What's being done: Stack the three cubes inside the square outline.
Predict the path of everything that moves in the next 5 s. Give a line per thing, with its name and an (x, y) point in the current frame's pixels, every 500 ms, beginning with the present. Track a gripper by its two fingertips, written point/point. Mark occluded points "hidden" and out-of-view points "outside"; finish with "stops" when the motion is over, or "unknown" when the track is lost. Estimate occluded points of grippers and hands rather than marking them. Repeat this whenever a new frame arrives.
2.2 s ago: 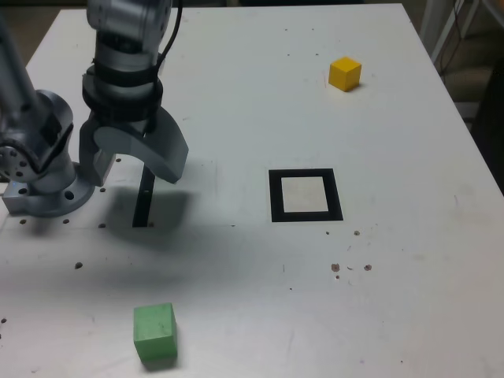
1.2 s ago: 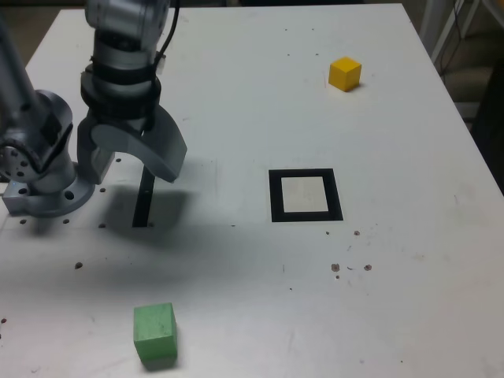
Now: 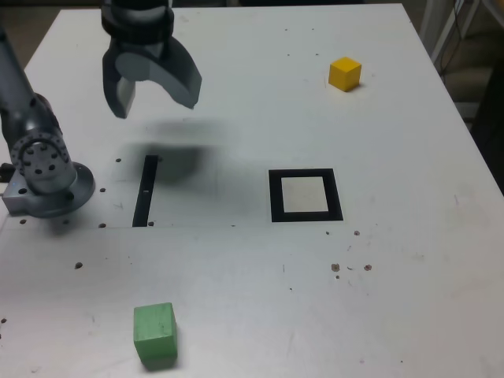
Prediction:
red cube: hidden (139, 61) (139, 61) (139, 61) (139, 61) (139, 61) (138, 61) (138, 61) (138, 61) (146, 61) (155, 60)
gripper: (194, 121)/(130, 107) (184, 91)/(121, 76) (179, 82)/(121, 68) (172, 65)/(115, 53) (164, 73)/(110, 59) (164, 74)/(113, 61) (160, 75)/(116, 63) (156, 79)/(116, 69) (150, 79)/(127, 74) (160, 81)/(138, 77) (170, 79)/(150, 76)

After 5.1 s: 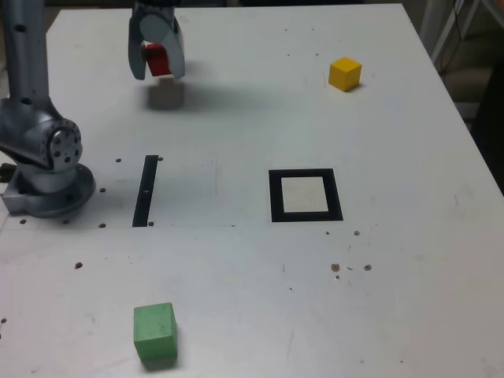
red cube: (157, 60) (168, 72) (182, 85) (207, 103) (231, 120) (257, 139) (280, 159) (293, 178) (302, 185) stops
gripper: (170, 79)/(151, 77) (180, 86)/(163, 84) (191, 110)/(172, 106) (209, 126)/(189, 122) (231, 145)/(210, 139) (264, 168)/(243, 162) (282, 188)/(260, 182) (300, 208)/(278, 202) (309, 216)/(288, 211) (353, 219)/(285, 203) (347, 200)/(278, 185)

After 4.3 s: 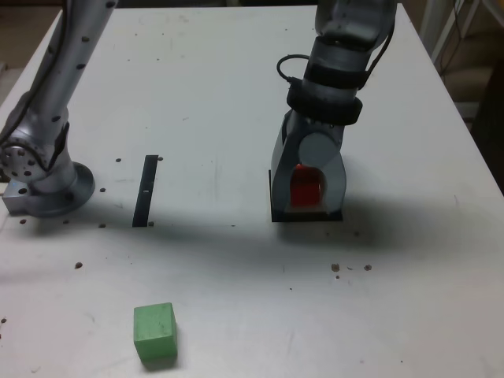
gripper: (347, 219)/(286, 204) (350, 214)/(282, 198) (342, 177)/(273, 164) (330, 158)/(263, 145) (328, 133)/(262, 124) (363, 93)/(299, 94) (376, 71)/(317, 78) (373, 54)/(321, 66) (374, 56)/(326, 69) (381, 65)/(336, 79) (378, 74)/(340, 86)

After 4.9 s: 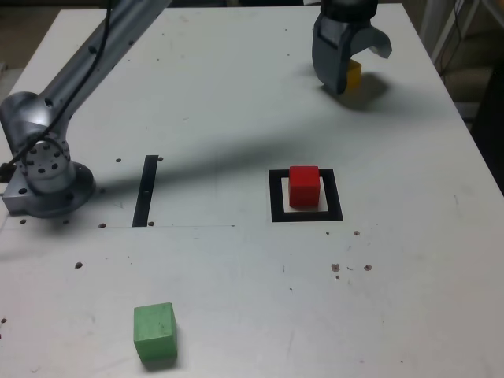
yellow cube: (345, 74) (340, 76) (335, 77) (327, 74) (310, 72) (296, 83) (295, 104) (294, 125) (296, 143) (302, 160) (305, 164)
gripper: (380, 71)/(340, 84) (360, 81)/(339, 88) (345, 84)/(331, 89) (337, 84)/(323, 88) (317, 83)/(299, 85) (303, 100)/(281, 102) (299, 131)/(276, 132) (308, 144)/(284, 145) (309, 163)/(285, 163) (317, 176)/(293, 176) (320, 181)/(296, 181)

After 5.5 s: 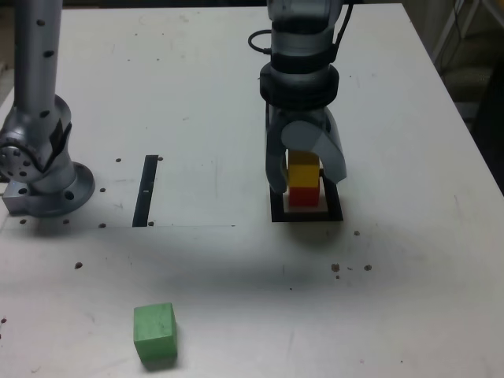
gripper: (358, 182)/(286, 181) (357, 171)/(284, 171) (312, 138)/(237, 138) (253, 156)/(178, 146) (214, 174)/(137, 159) (198, 198)/(116, 182) (183, 235)/(97, 218) (180, 263)/(90, 249) (181, 309)/(90, 294) (189, 335)/(104, 321) (176, 344)/(114, 334)

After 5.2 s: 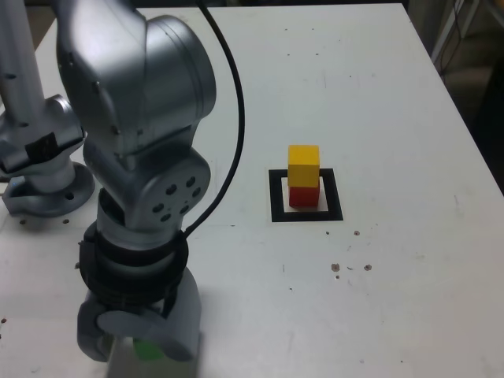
green cube: (154, 332) (146, 332) (138, 317) (154, 256) (190, 218) (226, 180) (252, 162) (278, 143) (295, 133) (301, 136) (304, 140)
gripper: (161, 347)/(119, 341) (154, 345)/(131, 342) (148, 330)/(125, 325) (163, 269)/(141, 264) (189, 227)/(166, 222) (232, 194)/(210, 189) (271, 163)/(249, 159) (292, 147)/(271, 143) (301, 150)/(281, 146) (307, 150)/(288, 146) (329, 160)/(292, 152)

